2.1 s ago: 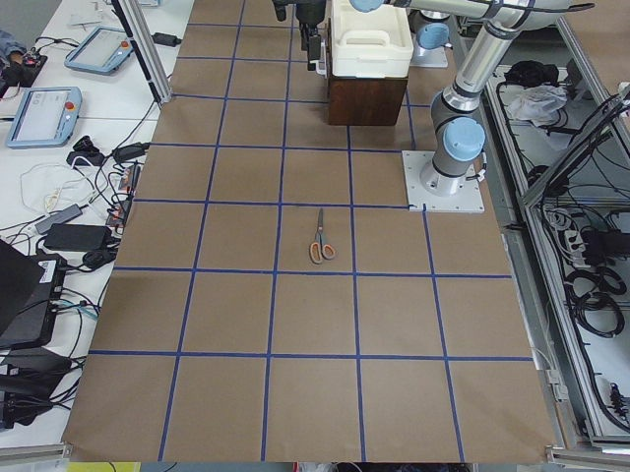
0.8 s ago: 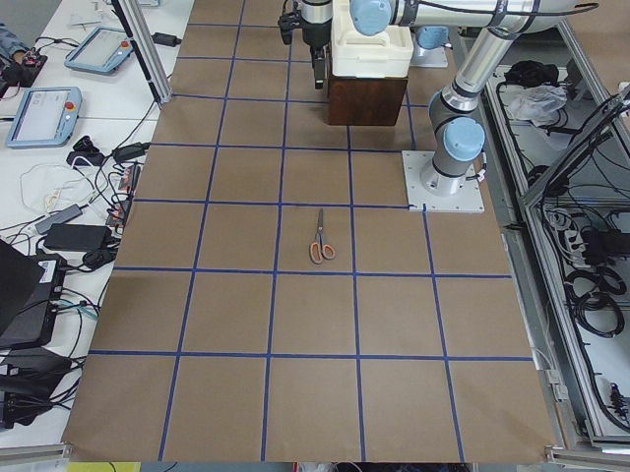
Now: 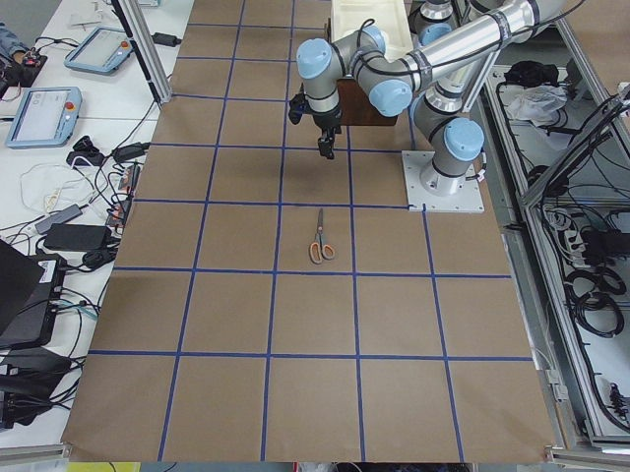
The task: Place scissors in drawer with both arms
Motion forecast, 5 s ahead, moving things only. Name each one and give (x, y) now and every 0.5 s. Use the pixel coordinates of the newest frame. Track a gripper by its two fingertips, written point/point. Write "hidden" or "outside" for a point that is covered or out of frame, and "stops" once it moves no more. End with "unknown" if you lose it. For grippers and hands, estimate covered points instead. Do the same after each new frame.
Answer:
robot's left gripper: (331, 156)/(337, 133) (334, 195)/(351, 173) (325, 226)/(348, 210) (312, 236)/(338, 227) (310, 234)/(337, 229) (309, 232)/(335, 229) (308, 234)/(335, 232) (308, 235)/(335, 234) (308, 235)/(333, 235) (309, 235)/(332, 235) (315, 236)/(325, 237)
robot's right gripper: outside (284, 16)/(305, 7) (286, 36)/(308, 28) (288, 48)/(311, 41) (290, 57)/(312, 50) (295, 64)/(317, 55) (301, 64)/(322, 54) (304, 65)/(324, 55) (305, 68)/(326, 58) stops

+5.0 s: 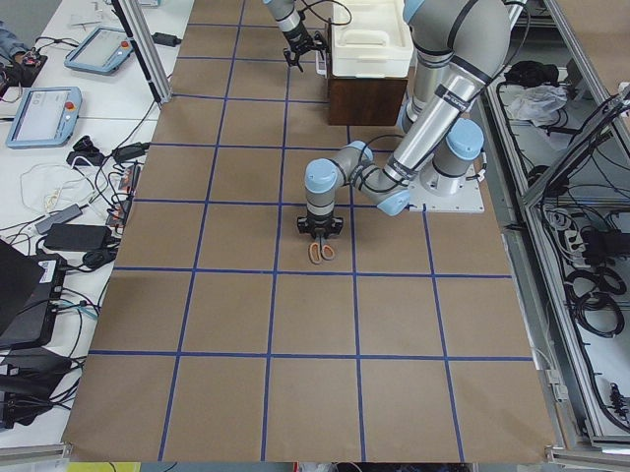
orange-handled scissors: (320, 241) (307, 228) (293, 216) (286, 177) (286, 113) (288, 93) (291, 82) (294, 70) stops
wooden drawer with white handle: (348, 65) (348, 65) (348, 65) (345, 65) (340, 65) (334, 65) (327, 65) (320, 65) (315, 65) (309, 65) (305, 65)
robot's left gripper: (315, 236)/(325, 237) (313, 236)/(323, 236) (294, 225)/(305, 226) (277, 173)/(289, 173) (277, 111)/(290, 109) (285, 74)/(296, 73) (286, 69)/(298, 68) stops
robot's right gripper: (304, 71)/(324, 61) (303, 72)/(323, 61) (301, 74)/(321, 64) (296, 74)/(316, 65) (289, 74)/(310, 66) (282, 73)/(303, 65) (276, 73)/(297, 65) (271, 73)/(291, 65) (265, 71)/(286, 64) (261, 72)/(282, 65) (253, 72)/(275, 65)

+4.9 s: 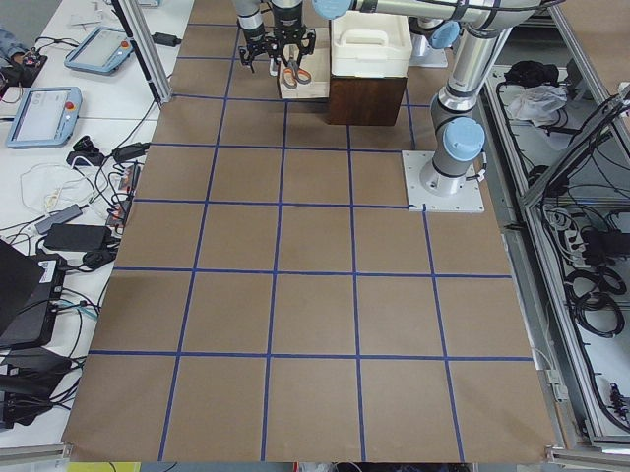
orange-handled scissors: (294, 68) (294, 68) (295, 69) (295, 70) (296, 72) (297, 65) (300, 58) (305, 51) (307, 52) (308, 57) (309, 61)
robot's left gripper: (287, 68)/(299, 67) (287, 69)/(299, 67) (289, 72)/(300, 70) (289, 73)/(301, 72) (289, 73)/(300, 72) (289, 65)/(300, 65) (293, 59)/(304, 58) (299, 52)/(309, 51) (302, 53)/(312, 51) (302, 60)/(311, 59) (306, 61)/(314, 59)
robot's right gripper: (255, 73)/(276, 65) (252, 72)/(273, 65) (255, 72)/(276, 65) (257, 68)/(278, 61) (260, 67)/(278, 60) (257, 59)/(278, 52) (255, 33)/(275, 25) (262, 4)/outside outside outside outside

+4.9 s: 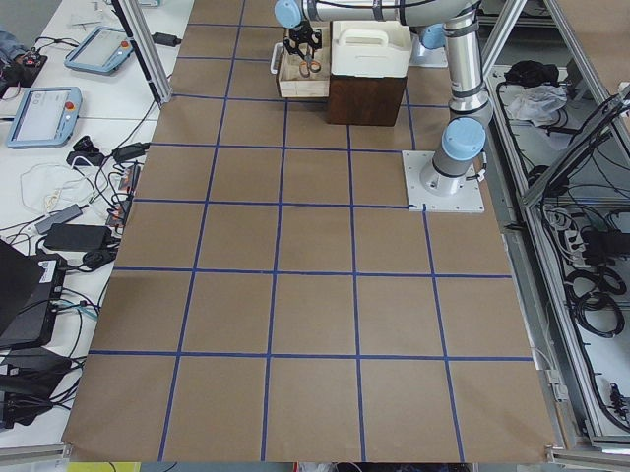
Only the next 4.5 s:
robot's left gripper: (305, 61)/(314, 59) (309, 60)/(318, 58) (303, 55)/(326, 50) (301, 46)/(325, 41) (292, 43)/(316, 36) (288, 39)/(305, 26) (302, 54)/(305, 36) (309, 65)/(305, 46) stops

